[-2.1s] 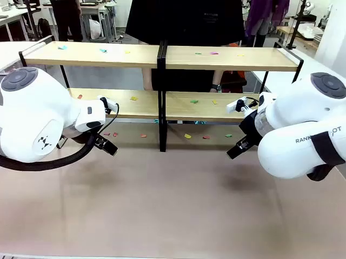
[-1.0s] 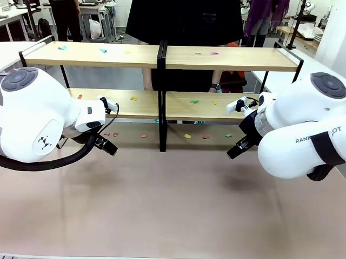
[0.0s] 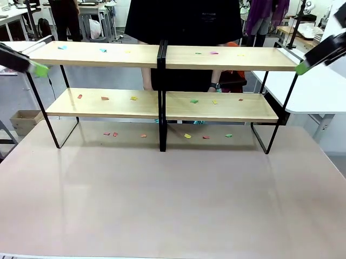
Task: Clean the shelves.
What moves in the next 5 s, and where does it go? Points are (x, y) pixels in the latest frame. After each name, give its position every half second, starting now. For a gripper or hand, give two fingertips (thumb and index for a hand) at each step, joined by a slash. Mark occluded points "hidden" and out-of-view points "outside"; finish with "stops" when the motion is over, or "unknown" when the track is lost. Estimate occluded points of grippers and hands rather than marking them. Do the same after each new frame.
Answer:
turquoise microfiber duster: (176, 120) (176, 119) (172, 88) (165, 36) (161, 5) hidden hidden (124, 9) (124, 17) (124, 11) (124, 11)
hand on the left: (156, 111)/(152, 118) (155, 111)/(152, 118) (153, 81)/(152, 89) (151, 31)/(152, 41) (149, 1)/(152, 12) outside outside outside (122, 15)/(133, 15) (122, 13)/(135, 12) (122, 13)/(135, 12)
robot's left gripper: (39, 74)/(23, 62) (14, 26)/outside (10, 20)/outside (24, 49)/(10, 42) (27, 55)/(14, 48) stops
robot's right gripper: (314, 63)/(289, 70) (325, 54)/(301, 57) (322, 54)/(299, 57) (321, 58)/(298, 60) (317, 61)/(295, 63) (316, 62)/(294, 65) (314, 48)/(297, 46) (329, 25)/(314, 22) (331, 26)/(315, 23) outside/(344, 39) outside

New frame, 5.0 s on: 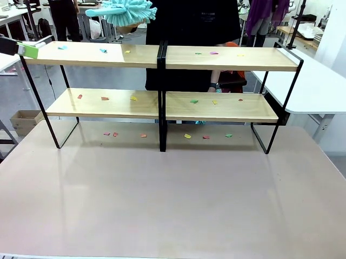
robot's left gripper: (29, 55)/(15, 47) (29, 55)/(15, 47) (29, 55)/(15, 47) (29, 55)/(15, 47) (32, 49)/(20, 44) outside/(61, 12) (68, 6)/(77, 34) outside/(95, 24) outside/(105, 25) (109, 10)/(109, 15) (109, 8)/(109, 20)

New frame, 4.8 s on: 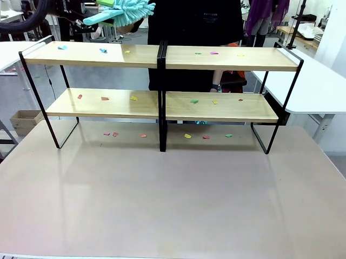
turquoise microfiber duster: (123, 12) (116, 10) (99, 10) (70, 14) (100, 15) (114, 23) (114, 31) (118, 36) (123, 41) (118, 47) (49, 47)
turquoise microfiber duster: (207, 112) (209, 113) (213, 114) (214, 115) (213, 118) (209, 115) (209, 113) (203, 97) (197, 81) (195, 79) (236, 83)
hand on the left: (122, 15)/(135, 13) (131, 14)/(148, 14) (141, 34)/(161, 47) (156, 111)/(154, 121) (157, 114)/(154, 123) (183, 111)/(185, 120) (201, 92)/(197, 98) (184, 94)/(180, 101) (167, 95)/(164, 104) (160, 96)/(157, 105) (160, 97)/(157, 106)
hand on the right: (209, 103)/(210, 111) (212, 104)/(214, 112) (217, 106)/(219, 114) (218, 110)/(220, 118) (220, 117)/(223, 123) (214, 114)/(219, 122) (205, 99)/(208, 106) (205, 80)/(204, 86) (205, 61)/(200, 67) (202, 55)/(198, 61) (225, 57)/(228, 62)
robot's left gripper: (107, 4)/(108, 22) (107, 13)/(107, 18) (84, 18)/(85, 23) (45, 33)/(47, 38) (73, 27)/(72, 32) (96, 40)/(93, 42) (97, 50)/(94, 52) (96, 50)/(93, 52) (105, 53)/(102, 55) (103, 67)/(99, 68) (34, 70)/(30, 70)

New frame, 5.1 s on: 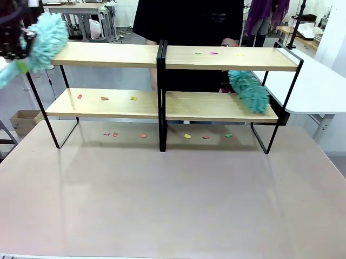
turquoise microfiber duster: (35, 47) (31, 21) (39, 12) (30, 26) (21, 42) (14, 56) (8, 70) (8, 70) (44, 45) (111, 22) (124, 18)
turquoise microfiber duster: (244, 84) (238, 79) (214, 82) (211, 103) (210, 111) (204, 110) (199, 109) (195, 95) (196, 109) (228, 118) (226, 109)
yellow paper scrap: (188, 136) (188, 136) (188, 136) (188, 136) (188, 136) (188, 136) (188, 136) (188, 136) (197, 138) (249, 142) (263, 142)
red paper scrap: (206, 137) (206, 137) (206, 137) (206, 137) (206, 137) (206, 137) (206, 137) (206, 137) (207, 137) (249, 137) (268, 137)
green paper scrap: (229, 135) (229, 135) (229, 135) (229, 135) (229, 135) (229, 135) (229, 135) (229, 135) (229, 135) hidden (259, 133)
hand on the left: (159, 97)/(157, 106) (159, 99)/(156, 108) (156, 103)/(153, 112) (150, 107)/(146, 117) (147, 107)/(144, 118) (147, 105)/(144, 115) (147, 103)/(144, 112) (152, 99)/(149, 109) stops
hand on the right: (229, 57)/(234, 62) (226, 57)/(231, 62) (219, 72)/(222, 78) (212, 92)/(214, 99) (207, 98)/(210, 105) (204, 95)/(207, 102) (202, 92)/(204, 99) (199, 81)/(203, 85) (195, 86)/(200, 91) (211, 90)/(219, 95) (214, 88)/(222, 92)
robot's left gripper: (20, 72)/(15, 72) (0, 33)/outside (25, 28)/(22, 29) (8, 35)/(7, 38) outside outside outside outside outside (98, 33)/(96, 38) (102, 31)/(99, 35)

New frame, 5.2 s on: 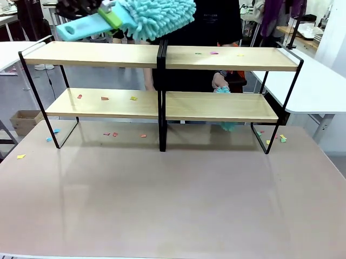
turquoise microfiber duster: (130, 16) (143, 18) (155, 20) (165, 23) (173, 22) (178, 26) (179, 43) (191, 55) (223, 54) (247, 52) (245, 39)
turquoise microfiber duster: (225, 105) hidden hidden hidden (181, 111) (160, 86) (143, 75) (122, 81) (86, 82) (98, 87) (161, 101)
pink paper scrap: (214, 53) (214, 53) (214, 53) (214, 53) (214, 53) (214, 53) (214, 53) (219, 53) (245, 55) (277, 61) (287, 64)
yellow paper scrap: (240, 55) (240, 55) (240, 55) (240, 55) (240, 55) (240, 55) (240, 55) (240, 55) (254, 58) (275, 62) hidden
red paper scrap: (80, 97) (80, 97) (80, 97) (80, 97) (80, 97) (80, 97) (80, 97) (80, 97) hidden (55, 131) (55, 131)
orange paper scrap: (105, 98) (105, 98) (105, 98) (105, 98) (105, 98) (105, 98) (105, 98) (105, 98) hidden (68, 126) (68, 126)
yellow paper scrap: (134, 98) (134, 98) (134, 98) (134, 98) (134, 98) (134, 98) hidden hidden hidden (56, 134) (56, 134)
hand on the left: (154, 100)/(151, 110) (150, 106)/(147, 114) (146, 112)/(143, 119) (145, 114)/(143, 121) (147, 110)/(144, 118) (151, 98)/(148, 108) (153, 93)/(149, 103) (150, 95)/(147, 104) (147, 95)/(143, 105) (144, 97)/(141, 106) (143, 102)/(140, 112)
hand on the right: (215, 87)/(223, 90) (212, 96)/(217, 101) (208, 105)/(211, 112) (208, 108)/(210, 116) (198, 101)/(199, 108) (177, 73)/(174, 79) (159, 57)/(154, 63) (136, 63)/(133, 68) (106, 70)/(109, 75) (117, 76)/(120, 81) (166, 89)/(168, 96)
robot's left gripper: (112, 27)/(110, 31) (140, 30)/(137, 34) (142, 32)/(139, 36) (146, 34)/(143, 38) (167, 30)/(162, 33) (168, 37)/(163, 38) (167, 67)/(162, 67) (184, 71)/(179, 71) (211, 73)/(207, 73) (256, 65)/(250, 66) (231, 54)/(226, 56)

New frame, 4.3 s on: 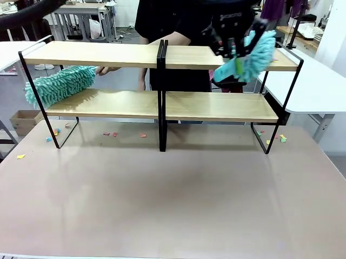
turquoise microfiber duster: (248, 58) (246, 44) (244, 31) (207, 27) (161, 27) (115, 26) (176, 32) (235, 39) (258, 57) (258, 64) (241, 93)
turquoise microfiber duster: (73, 81) (136, 95) (199, 109) (196, 110) (176, 108) (155, 106) (161, 104) (154, 119) (114, 118) (91, 114) (88, 103)
pink paper scrap: (274, 60) (283, 63) (293, 66) (295, 66) (295, 66) (295, 66) (295, 66) (295, 66) (295, 67) hidden (317, 165)
yellow paper scrap: (275, 62) hidden hidden hidden hidden hidden hidden hidden hidden hidden (264, 160)
pink paper scrap: (106, 134) (106, 134) (106, 134) (106, 134) (106, 134) (106, 134) (106, 134) (106, 134) hidden hidden (72, 128)
red paper scrap: (115, 134) (115, 134) (115, 134) (115, 134) (115, 134) (115, 134) (115, 134) (115, 134) hidden hidden (75, 130)
hand on the left: (145, 94)/(142, 104) (143, 100)/(140, 110) (142, 106)/(139, 115) (144, 104)/(141, 114) (147, 100)/(144, 110) (149, 96)/(146, 106) (152, 92)/(149, 101) (150, 92)/(146, 101) (150, 88)/(146, 97) (149, 87)/(144, 96) (148, 88)/(143, 96)
hand on the right: (97, 70)/(101, 75) (146, 84)/(149, 90) (195, 98)/(197, 105) (197, 97)/(200, 103) (187, 92)/(191, 98) (177, 88)/(181, 92) (169, 81)/(171, 86) (153, 85)/(156, 92) (124, 89)/(129, 96) (109, 87)/(112, 93) (111, 83)/(114, 89)
robot's left gripper: (235, 73)/(230, 73) (250, 58)/(244, 60) (224, 43)/(219, 45) outside/(181, 3) (57, 35)/(56, 38) (65, 37)/(63, 41) (143, 45)/(139, 48) (211, 55)/(206, 57) (239, 71)/(234, 72) (242, 75)/(236, 76) (216, 95)/(212, 95)

